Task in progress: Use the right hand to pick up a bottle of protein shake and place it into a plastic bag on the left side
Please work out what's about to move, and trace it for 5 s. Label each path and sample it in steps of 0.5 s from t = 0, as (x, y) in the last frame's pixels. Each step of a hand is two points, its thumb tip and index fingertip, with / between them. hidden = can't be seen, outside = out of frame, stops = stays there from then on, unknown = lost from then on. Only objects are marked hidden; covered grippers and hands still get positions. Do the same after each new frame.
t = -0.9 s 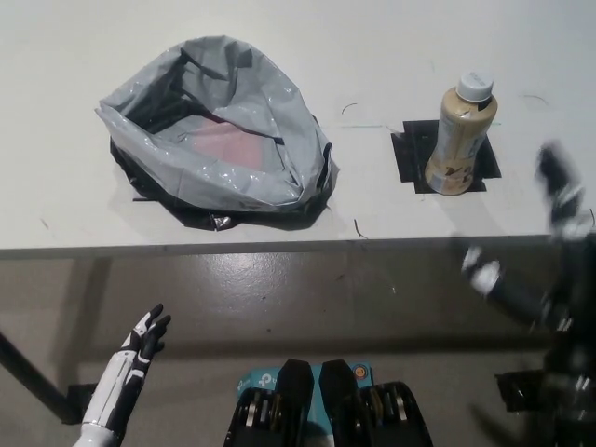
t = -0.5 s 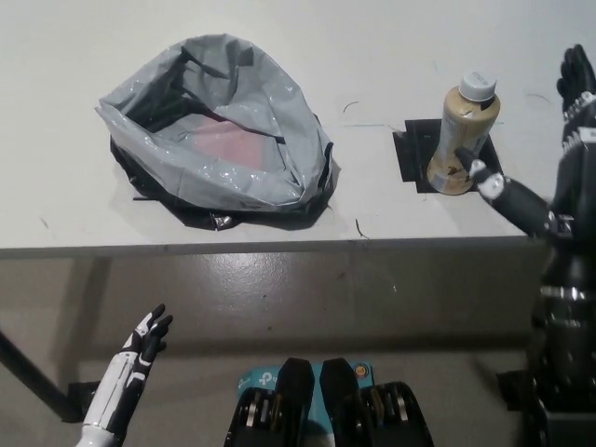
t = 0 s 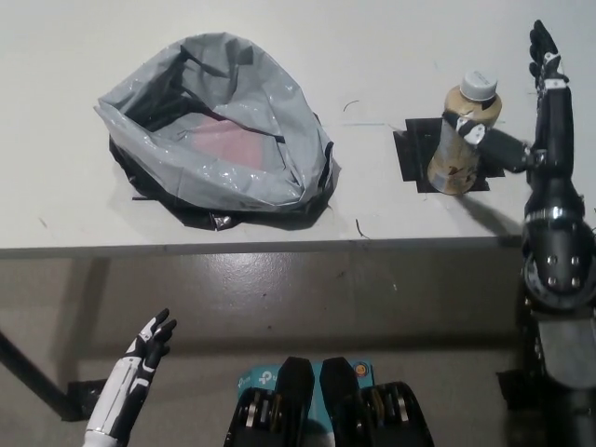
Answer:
tan protein shake bottle: (463, 136) (463, 136) (463, 136) (458, 137) (464, 134) (468, 118) (457, 66) (272, 72) (206, 84) (203, 119) (210, 136)
left robot hand: (169, 349) (170, 346) (173, 341) (173, 340) (175, 339) (176, 330) (176, 320) (177, 315) stops
right robot hand: (444, 115)/(538, 21) (457, 99)/(542, 23) (429, 116)/(498, 42) (423, 113)/(486, 43) (434, 158)/(473, 119) (438, 141)/(473, 116) (423, 87)/(463, 68) (268, 108)/(281, 52) (216, 123)/(214, 57) (218, 166)/(210, 93) (207, 119)/(209, 29)

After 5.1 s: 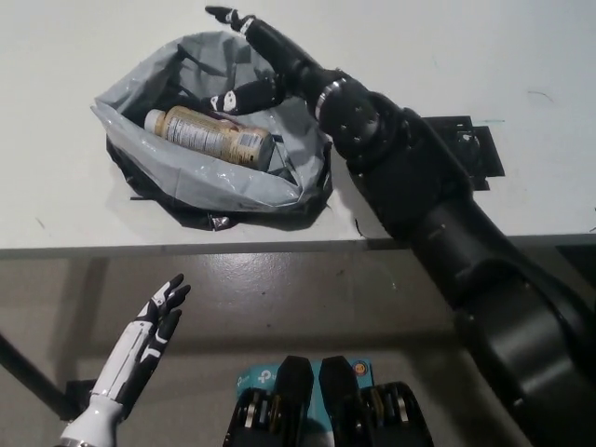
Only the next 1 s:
left robot hand: (180, 312) (183, 312) (185, 299)
right robot hand: (202, 102)/(207, 9) (268, 135)/(289, 24) (379, 245)/(423, 137)

